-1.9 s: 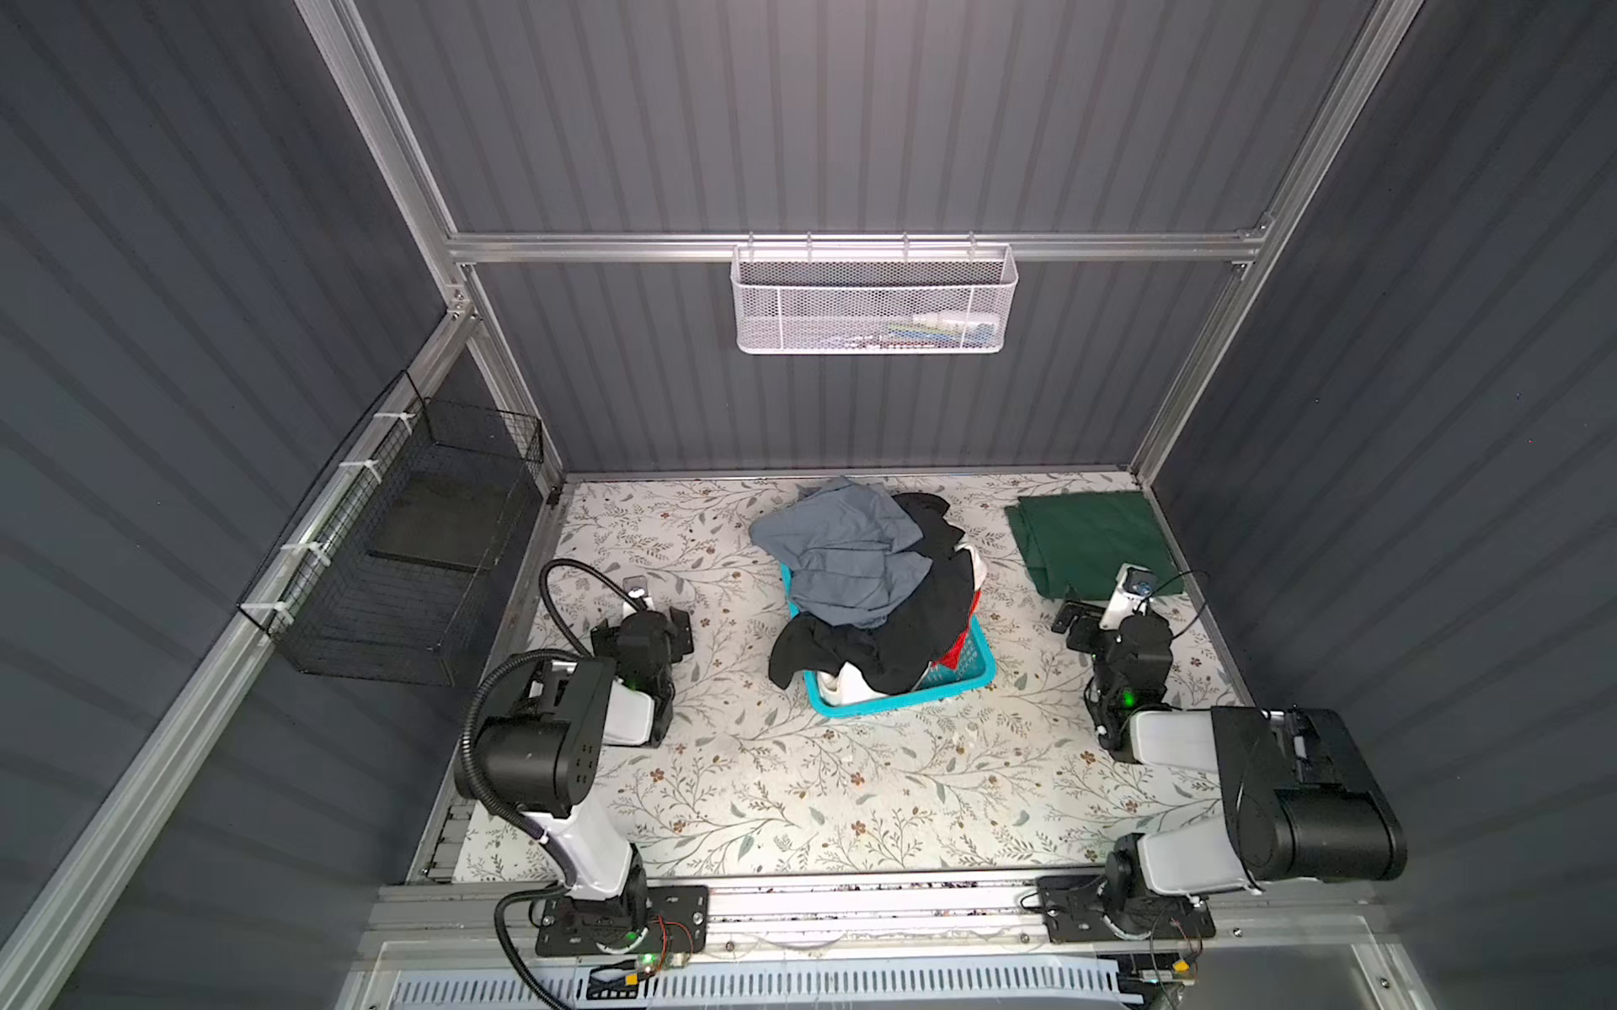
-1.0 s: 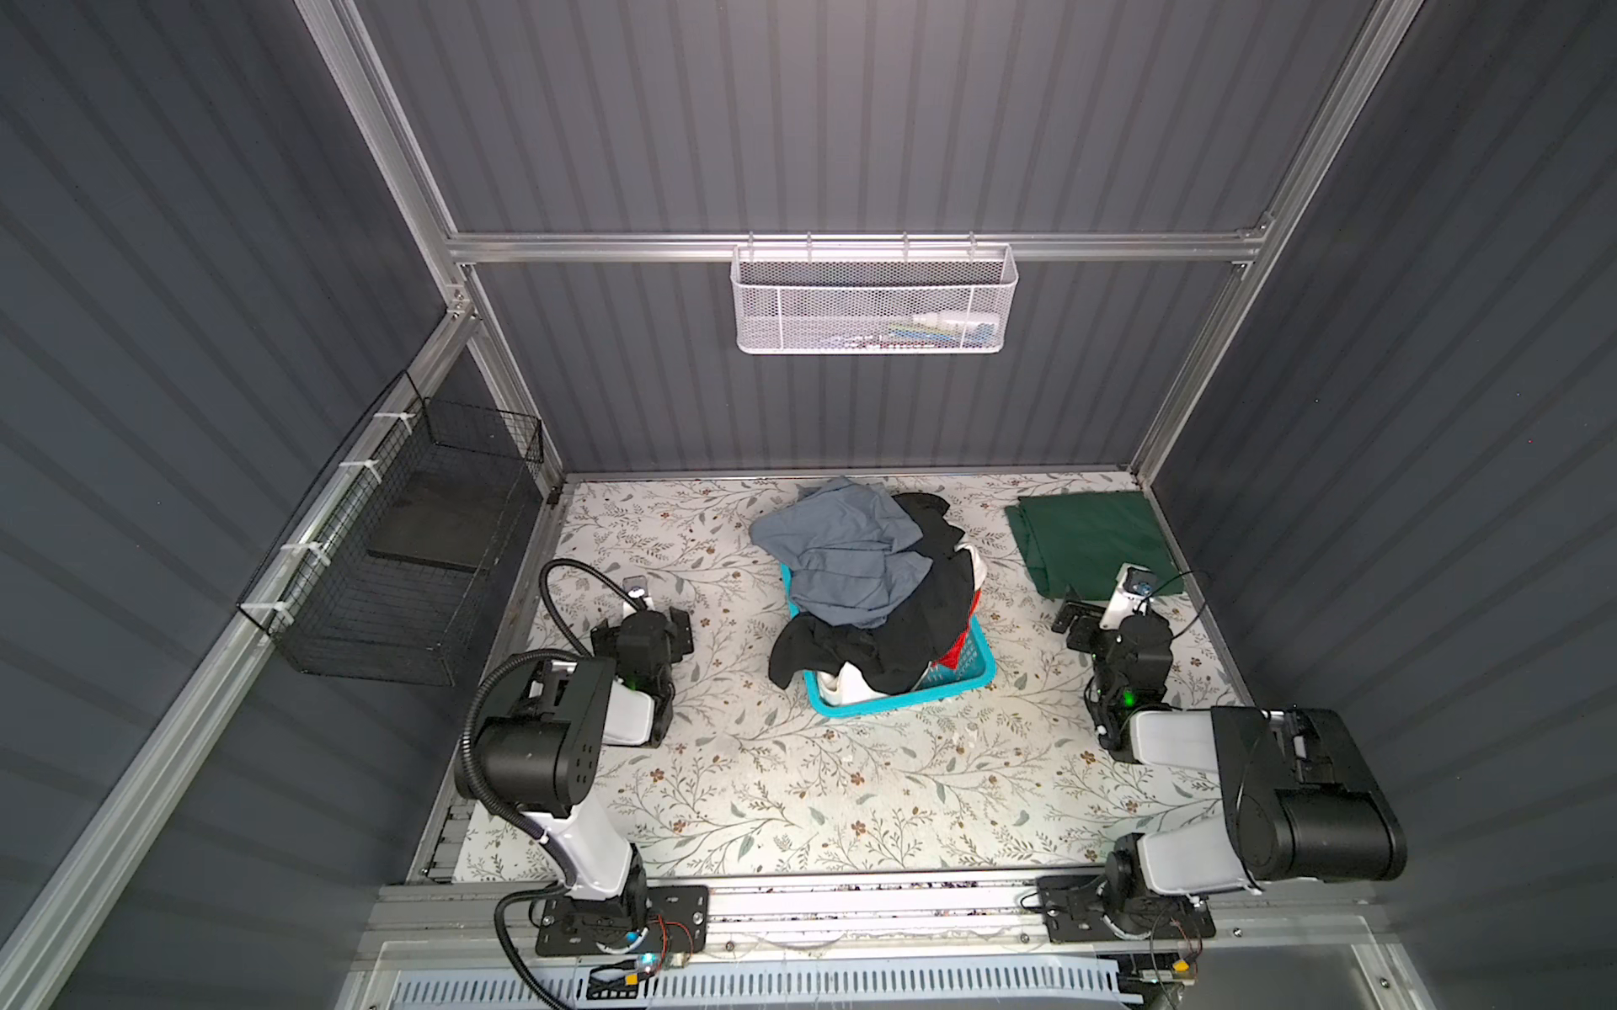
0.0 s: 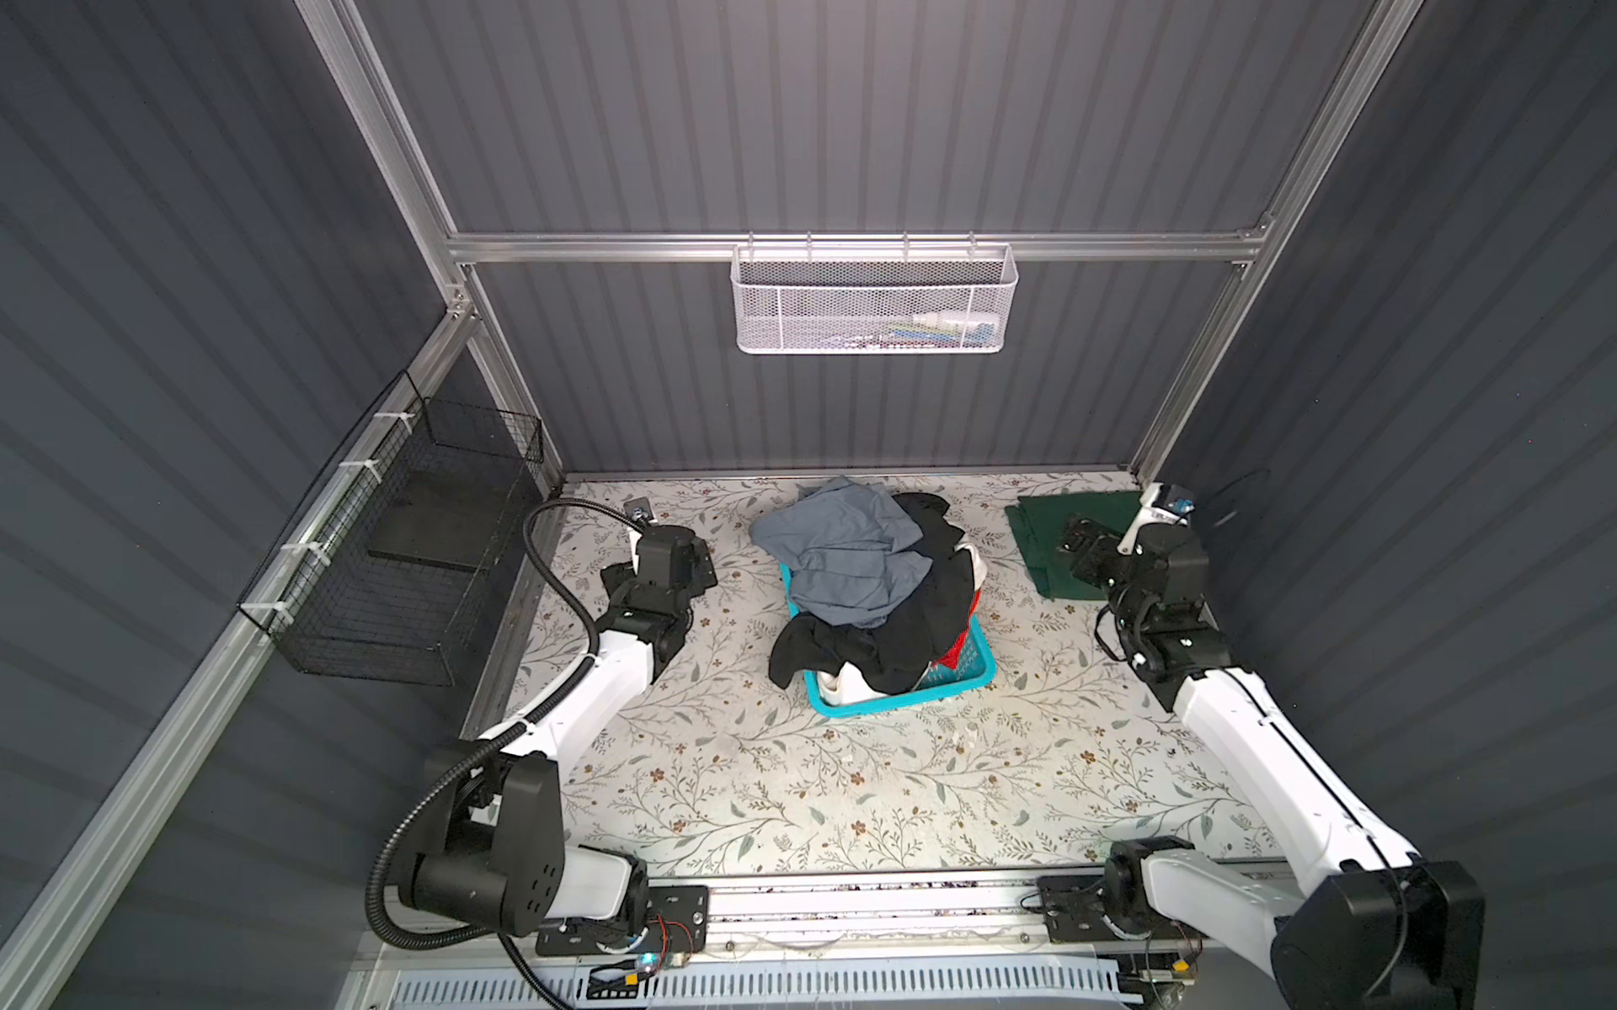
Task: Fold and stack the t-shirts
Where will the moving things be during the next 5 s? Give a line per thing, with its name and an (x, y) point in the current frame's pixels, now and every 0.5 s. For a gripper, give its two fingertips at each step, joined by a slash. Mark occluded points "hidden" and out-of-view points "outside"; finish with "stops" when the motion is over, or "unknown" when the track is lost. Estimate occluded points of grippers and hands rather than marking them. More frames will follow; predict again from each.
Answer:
blue-grey t-shirt: (844, 548) (844, 548) (844, 548) (827, 538) (924, 525) (1030, 588) (1064, 654) (1051, 636) (1066, 667) (1049, 677) (1036, 687)
teal laundry basket: (884, 614) (884, 614) (884, 614) (884, 614) (884, 614) (884, 614) (887, 611) (819, 598) (750, 578) stops
black garment: (884, 598) (884, 598) (884, 598) (884, 598) (884, 598) (882, 596) (879, 593) (808, 581) (750, 553) stops
left gripper: (609, 571)/(705, 548) (644, 601)/(717, 586) (652, 614)/(719, 601) (654, 619)/(722, 606) (724, 582)/(754, 604) (777, 569)/(786, 606) (801, 566)/(801, 596) (753, 550)/(750, 566) (692, 513)/(692, 528) (699, 494)/(705, 509) (824, 508)/(829, 545)
right gripper: (1069, 530)/(1150, 548) (898, 556)/(913, 591) (858, 572)/(869, 600) (842, 551)/(850, 564) (1016, 495)/(1015, 509) (1114, 520)/(1109, 535) (1134, 578)/(1129, 593) (1193, 588)/(1185, 603) (1180, 598)/(1172, 614) (1085, 622)/(1078, 641) (993, 614)/(983, 646)

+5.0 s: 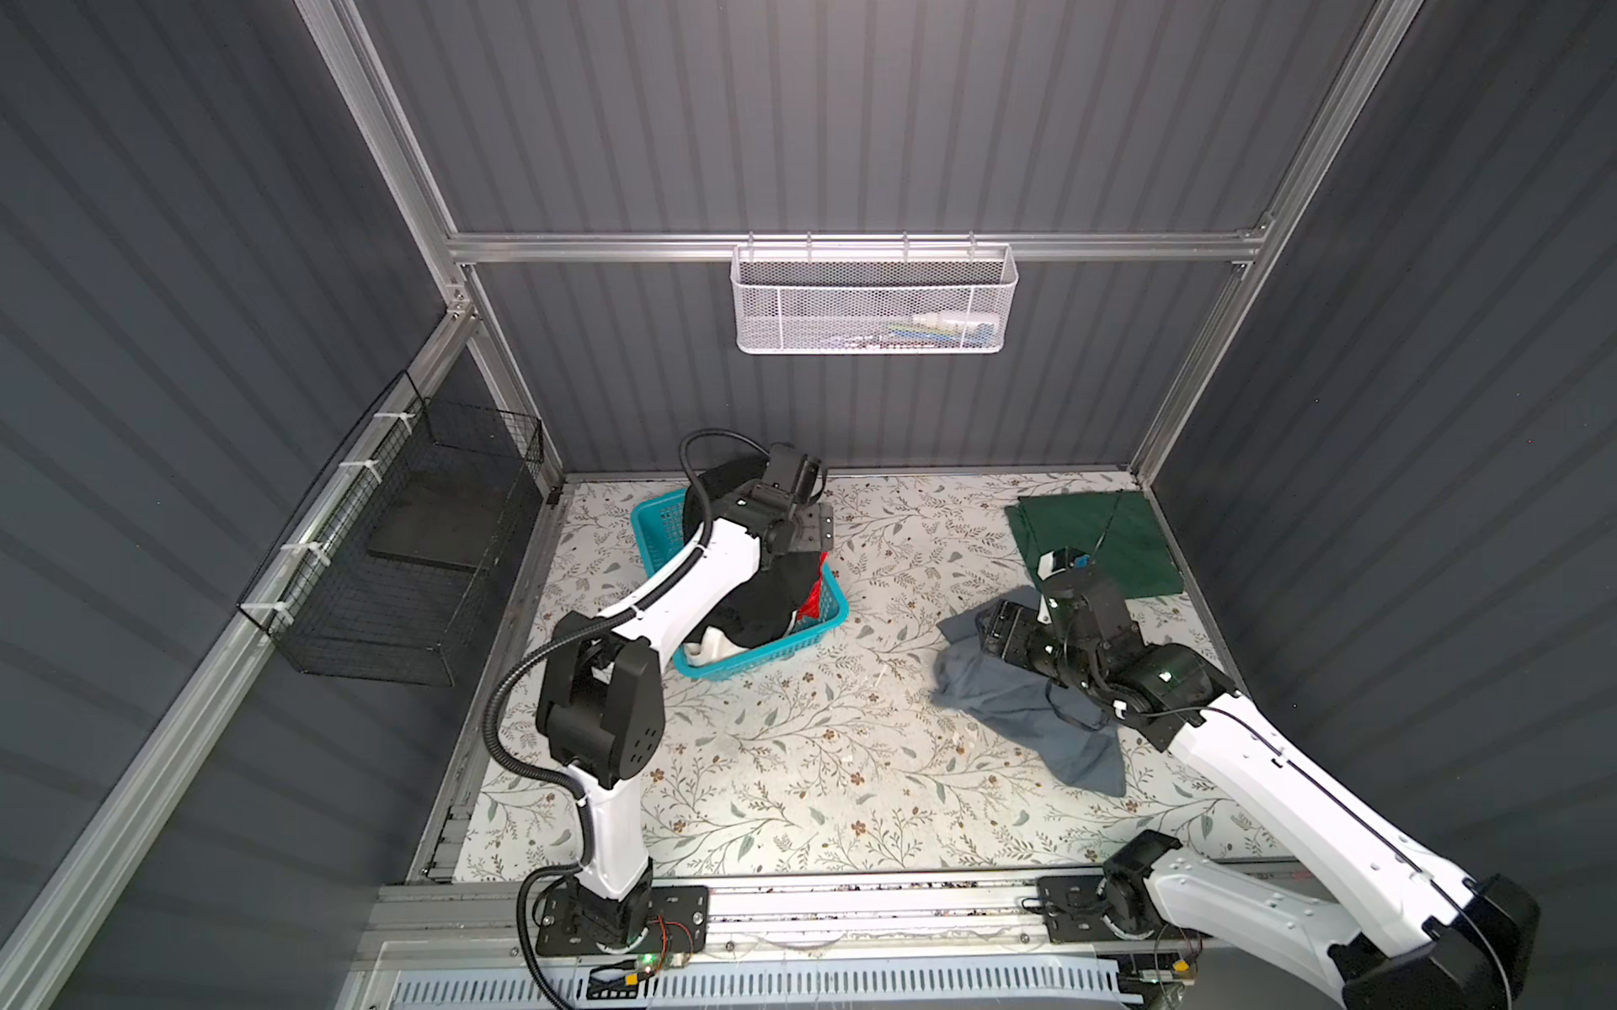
blue-grey t-shirt: (1036, 687) (1023, 687) (1023, 687) (1023, 687) (1023, 687) (1023, 687) (1023, 687) (1022, 691) (1011, 678) (995, 659) (990, 659)
teal laundry basket: (740, 578) (740, 578) (698, 564) (648, 555) (622, 551) (612, 547) stops
black garment: (753, 553) (753, 550) (712, 539) (660, 530) (635, 525) (627, 524) stops
left gripper: (824, 508)/(829, 545) (836, 540)/(836, 573) (800, 548)/(798, 581) (757, 548)/(753, 583) (740, 541)/(731, 578) (749, 538)/(737, 576) (777, 540)/(768, 578) (782, 562)/(777, 602) (769, 601)/(766, 643) (784, 617)/(783, 659) (848, 609)/(843, 649)
right gripper: (993, 614)/(983, 646) (1011, 609)/(998, 644) (1011, 609)/(998, 644) (1008, 610)/(995, 645) (1003, 615)/(990, 652) (997, 625)/(985, 663) (987, 642)/(978, 680) (977, 641)/(974, 668) (934, 600)/(937, 615) (942, 555)/(936, 583) (1023, 644)/(1012, 684)

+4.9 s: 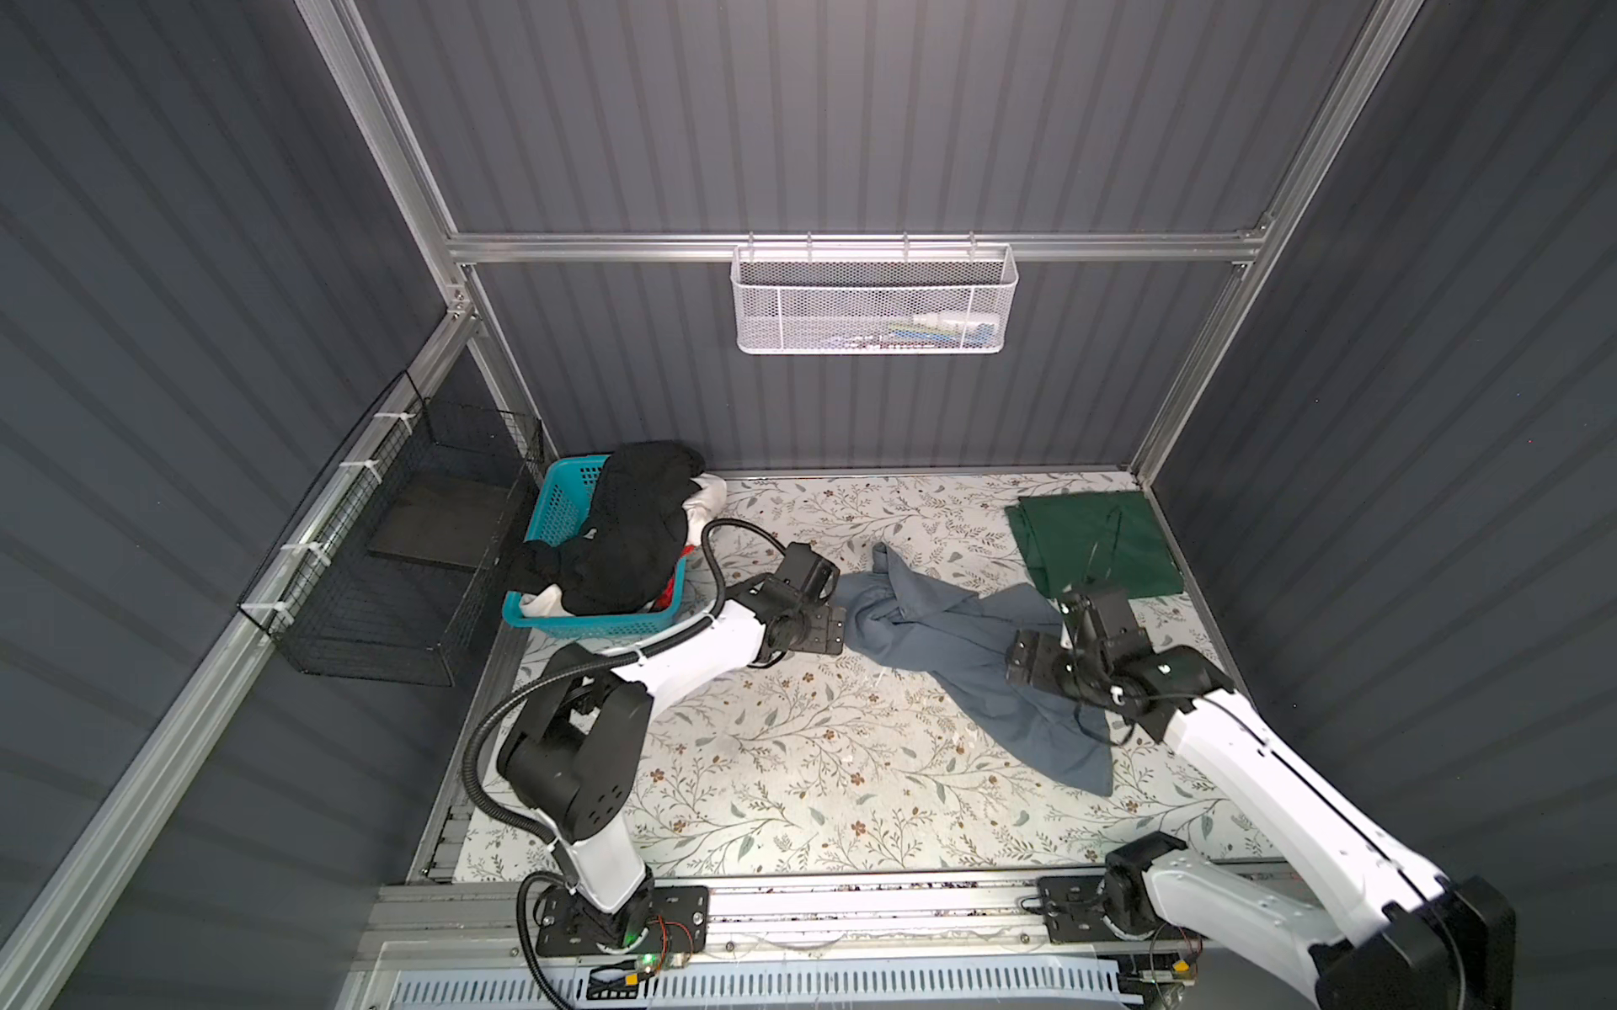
blue-grey t-shirt: (990, 659) (990, 659) (990, 659) (990, 659) (990, 659) (990, 657) (988, 655) (954, 586) (914, 524) (931, 539) (876, 587)
left gripper: (846, 611)/(841, 651) (862, 593)/(852, 631) (857, 580)/(847, 616) (854, 572)/(844, 606) (853, 574)/(845, 598) (837, 563)/(833, 576) (808, 535)/(804, 546) (760, 476)/(755, 486) (720, 434)/(721, 448) (652, 377)/(659, 390) (712, 404)/(715, 416)
right gripper: (1018, 636)/(1008, 677) (1056, 694)/(1041, 735) (1054, 689)/(1041, 727) (1052, 686)/(1040, 721) (1048, 690)/(1037, 721) (1048, 696)/(1042, 716) (1052, 651)/(1047, 666) (1051, 523)/(1044, 538) (1143, 476)/(1135, 491) (1243, 413)/(1239, 428) (1105, 384)/(1098, 399)

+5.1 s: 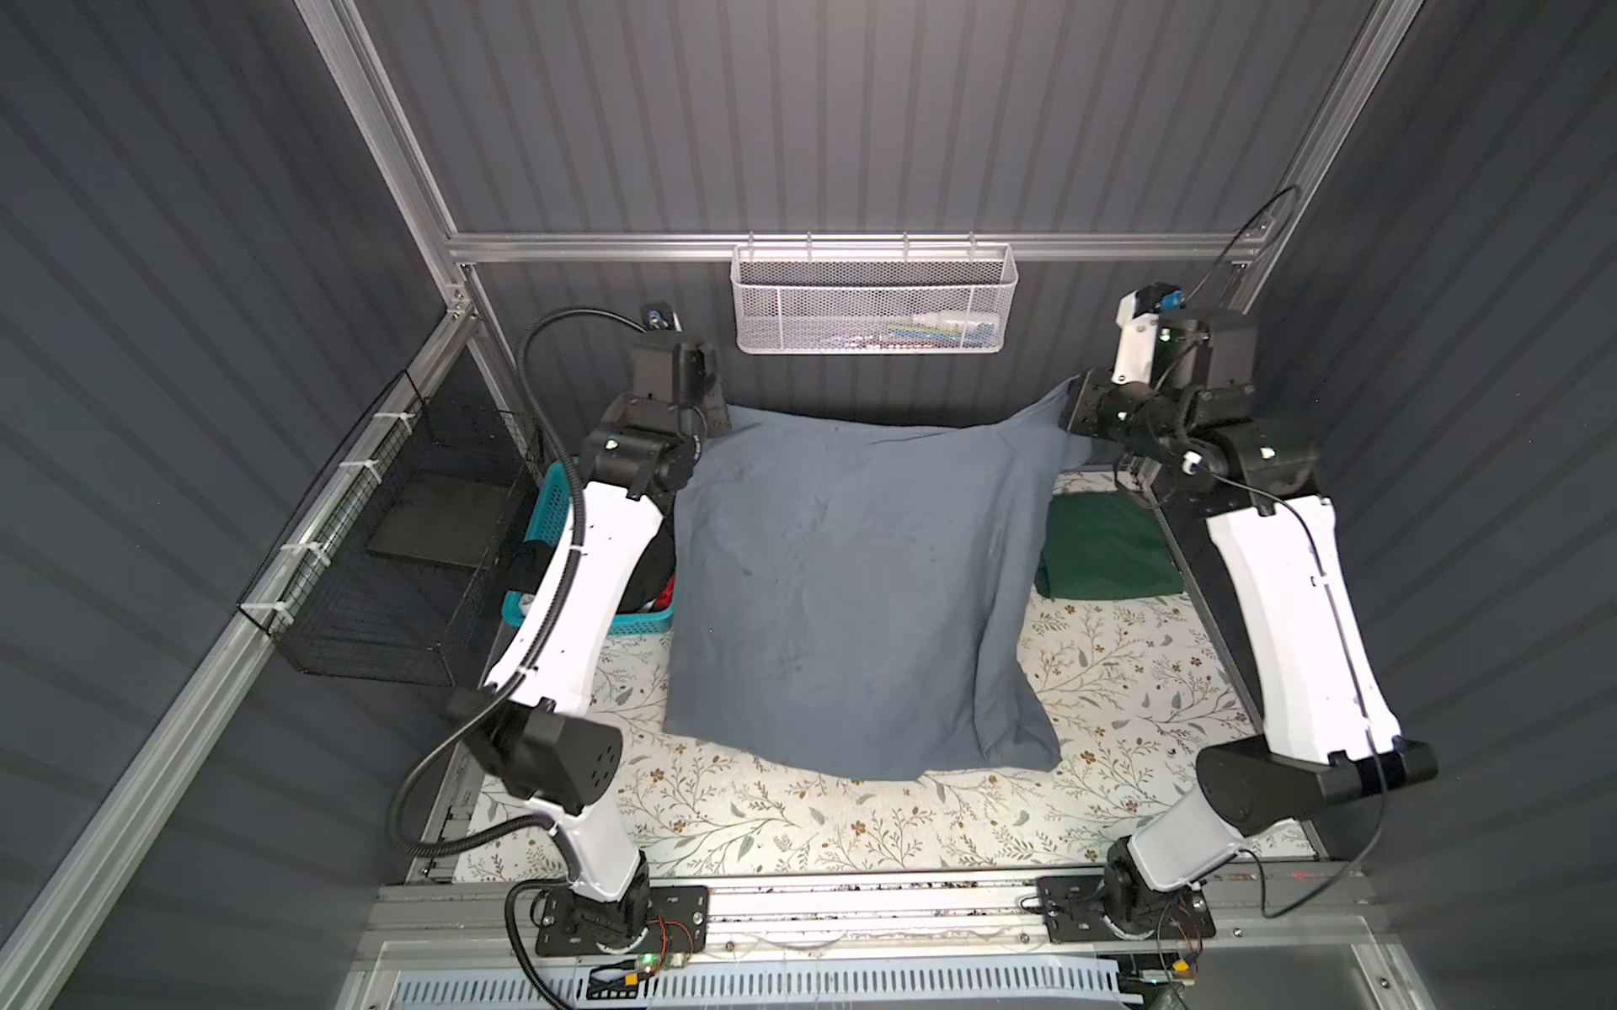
blue-grey t-shirt: (867, 593) (915, 475) (969, 517) (887, 634) (870, 641) stops
left gripper: (723, 409)/(725, 422) (700, 376)/(705, 389) (601, 351)/(608, 364) (660, 425)/(665, 437) (738, 489)/(737, 501) (750, 508)/(746, 520) (746, 518)/(741, 529) (743, 530)/(738, 540) (743, 540)/(738, 552) (753, 516)/(748, 529) (756, 524)/(751, 537)
right gripper: (1081, 381)/(1074, 396) (1112, 359)/(1104, 374) (1316, 346)/(1310, 363) (1130, 396)/(1125, 412) (987, 445)/(986, 459) (966, 471)/(966, 484) (967, 492)/(967, 505) (968, 518)/(968, 530) (971, 538)/(971, 557) stops

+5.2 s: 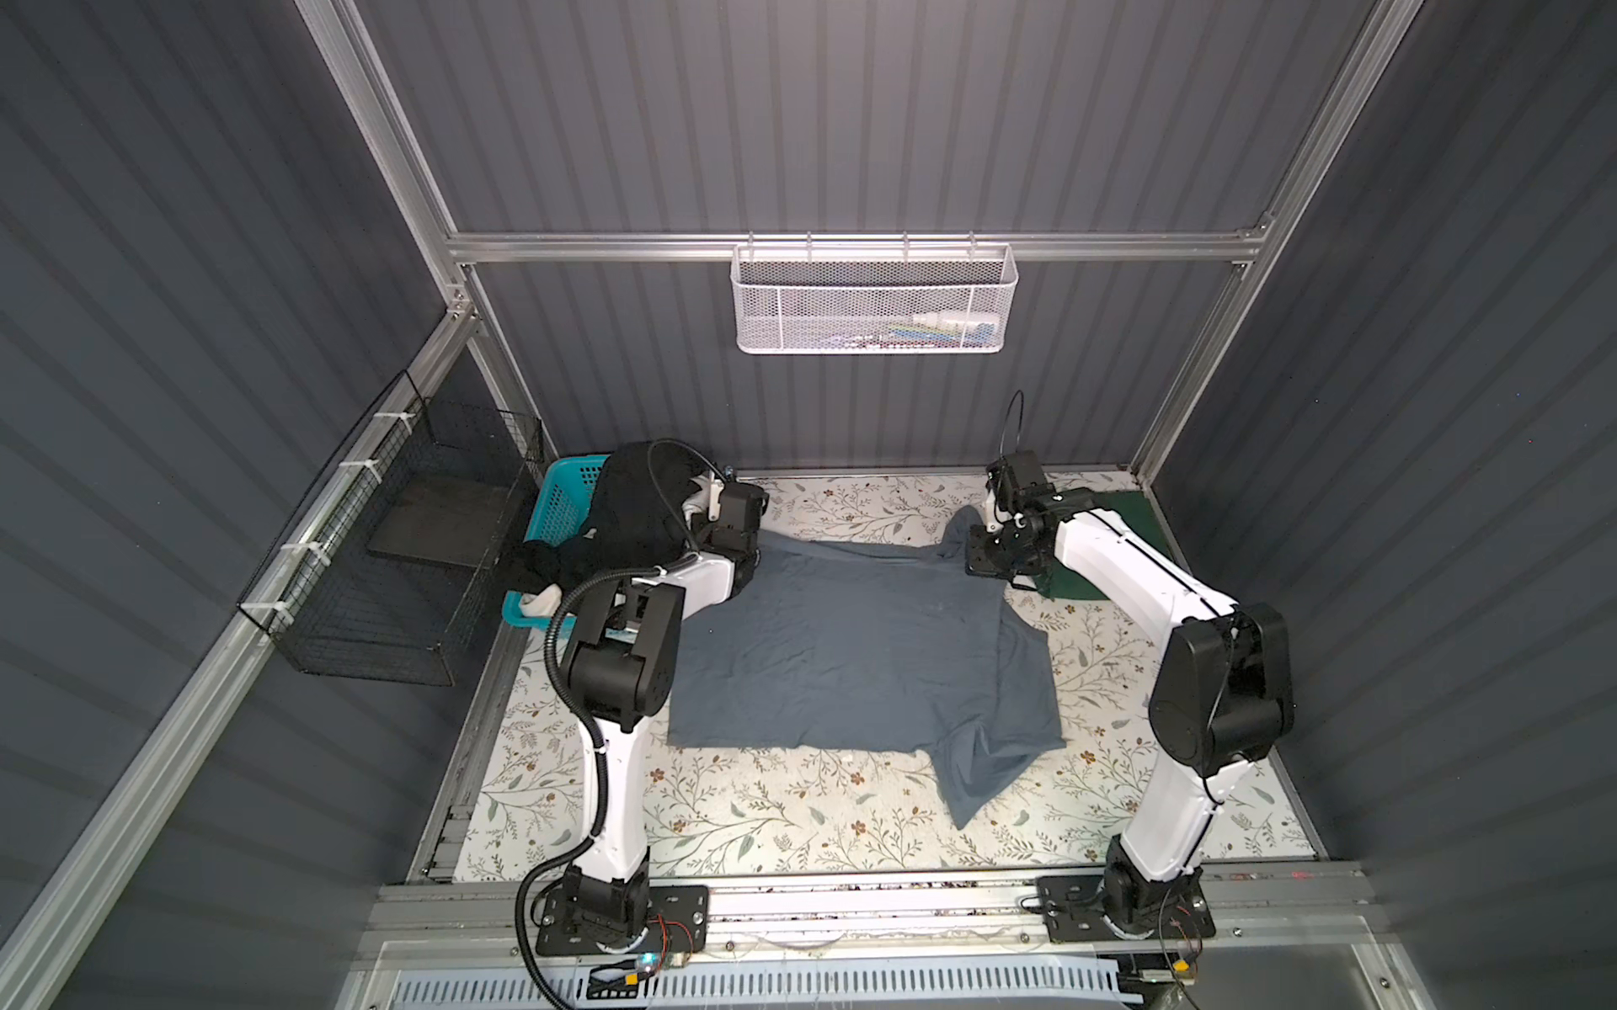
left gripper: (755, 535)/(750, 548) (748, 555)/(742, 582) (753, 565)/(745, 602) (800, 542)/(791, 578) (831, 550)/(826, 588) (826, 551)/(823, 589) (824, 553)/(821, 591) (824, 553)/(821, 591) (825, 552)/(822, 590) (836, 548)/(831, 583) (852, 546)/(844, 582)
right gripper: (973, 538)/(970, 566) (967, 566)/(960, 598) (970, 581)/(960, 616) (999, 548)/(988, 580) (1003, 534)/(987, 566) (1000, 524)/(983, 553) (996, 531)/(989, 551) (1014, 529)/(1012, 545) (1007, 569)/(1001, 590) (1012, 539)/(1000, 570) (992, 533)/(980, 561)

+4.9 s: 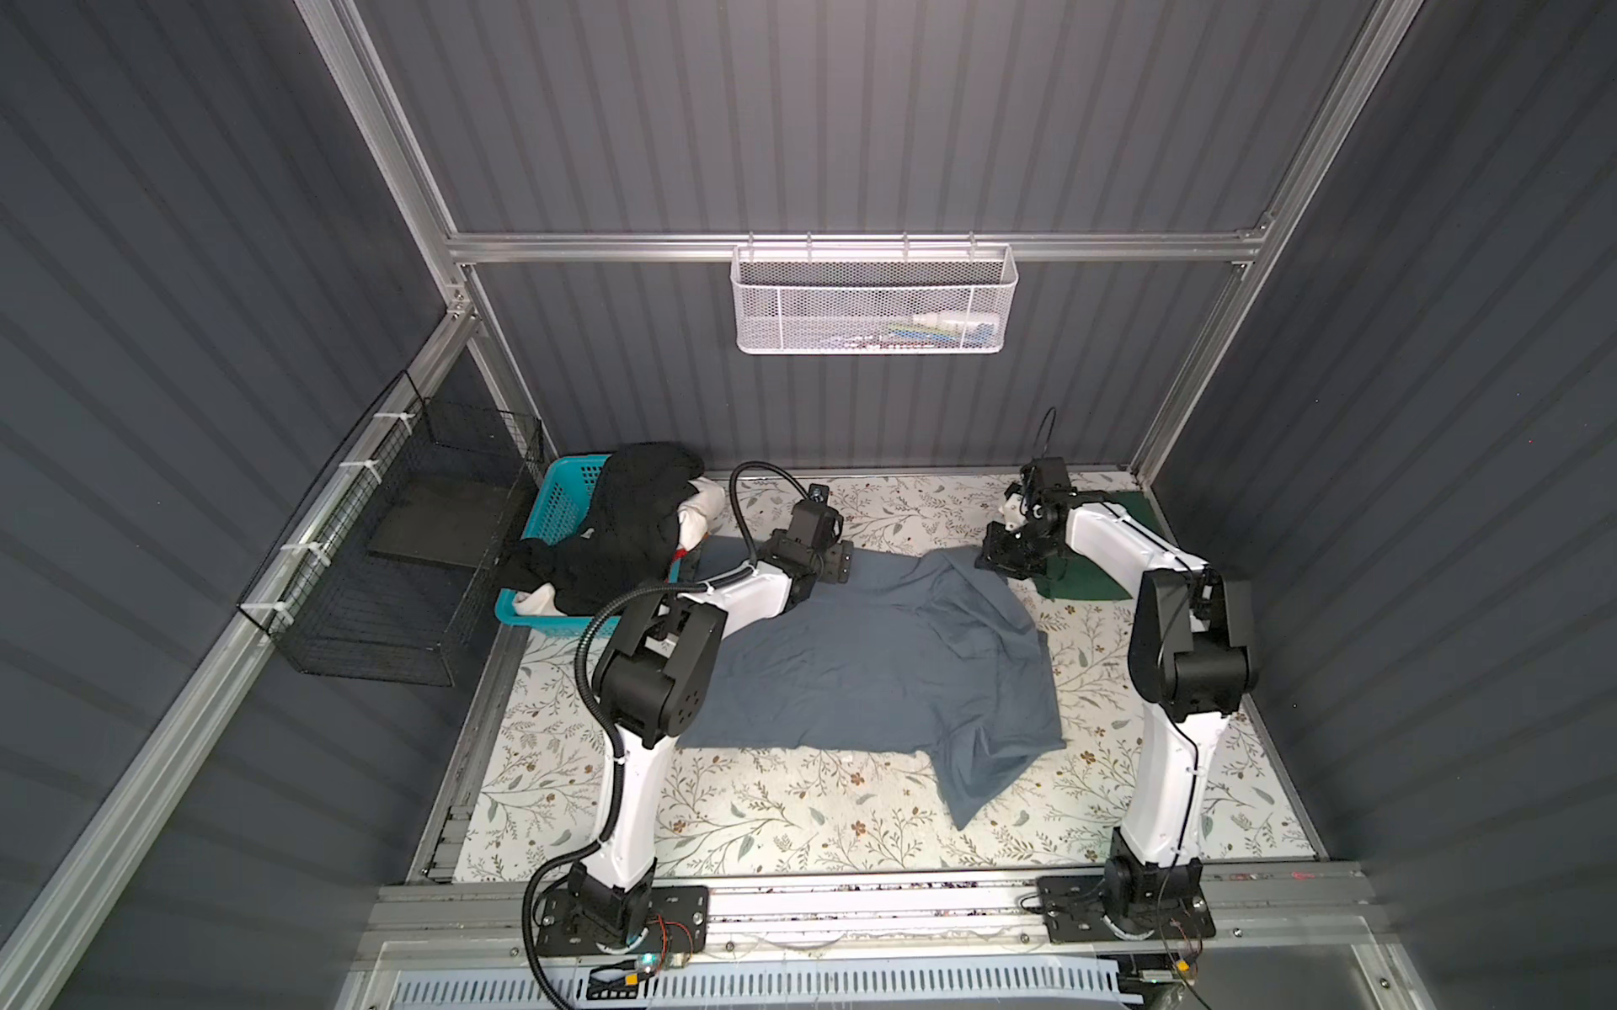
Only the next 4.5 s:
left gripper: (852, 545)/(844, 581) (857, 553)/(846, 588) (850, 551)/(842, 584) (839, 555)/(834, 571) (836, 553)/(831, 568) (821, 568)/(816, 583) stops
right gripper: (990, 533)/(978, 563) (1001, 535)/(995, 550) (1028, 535)/(1025, 548) (1041, 538)/(1038, 550) (1041, 533)/(1031, 555) (1016, 555)/(1003, 586) (1004, 537)/(994, 564) (980, 528)/(970, 553) (990, 533)/(985, 548) (1011, 523)/(1006, 535)

